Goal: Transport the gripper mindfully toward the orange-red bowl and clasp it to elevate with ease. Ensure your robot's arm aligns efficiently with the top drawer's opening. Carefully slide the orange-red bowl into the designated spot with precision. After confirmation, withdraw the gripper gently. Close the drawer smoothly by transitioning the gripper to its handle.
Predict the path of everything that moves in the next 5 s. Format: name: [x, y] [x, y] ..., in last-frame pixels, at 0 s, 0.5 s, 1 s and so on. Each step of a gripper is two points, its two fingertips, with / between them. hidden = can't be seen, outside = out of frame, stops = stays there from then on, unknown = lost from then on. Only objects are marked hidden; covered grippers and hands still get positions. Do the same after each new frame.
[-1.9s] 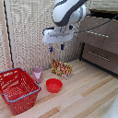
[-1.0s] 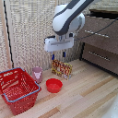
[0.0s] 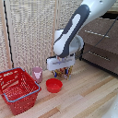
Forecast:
orange-red bowl: [54, 86] [54, 86] [54, 86] [54, 86] [54, 85] [56, 82] [59, 72] [58, 59] [55, 45] [56, 30] [62, 14]
gripper: [67, 73]/[57, 75] [68, 80]/[58, 82] [66, 81]/[57, 83] [64, 81]/[60, 83] [62, 82]/[62, 82] [64, 78]/[64, 79] [67, 66]/[67, 66] [68, 55]/[67, 55] [64, 41]/[64, 41] [64, 25]/[63, 25] [72, 9]/[72, 9]

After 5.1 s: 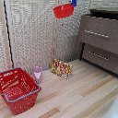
orange-red bowl: [63, 11] [68, 2] hidden hidden hidden hidden [108, 5] hidden hidden hidden hidden
gripper: [74, 6]/[73, 6] outside outside outside outside outside outside outside/[116, 2] outside/[109, 2] [116, 2]/[102, 4] [111, 7]/[97, 10]

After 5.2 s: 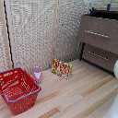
gripper: [109, 8]/[95, 11] [107, 9]/[93, 14] [107, 8]/[94, 14] [109, 6]/[96, 15] [108, 4]/[98, 16] [102, 9]/[92, 21] [91, 19]/[84, 30] [90, 22]/[86, 34] [94, 26]/[89, 36] [98, 28]/[92, 38] [98, 30]/[92, 40]

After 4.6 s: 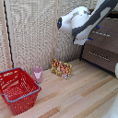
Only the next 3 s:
brown drawer with silver handle: [101, 32] [100, 32] [102, 31] [104, 29] [104, 30] [108, 29] [109, 28]
gripper: [98, 28]/[93, 38] [98, 31]/[93, 39] [98, 33]/[97, 34] [102, 28]/[101, 30] [102, 29]/[101, 30] [107, 28]/[106, 30] [110, 27]/[109, 29]

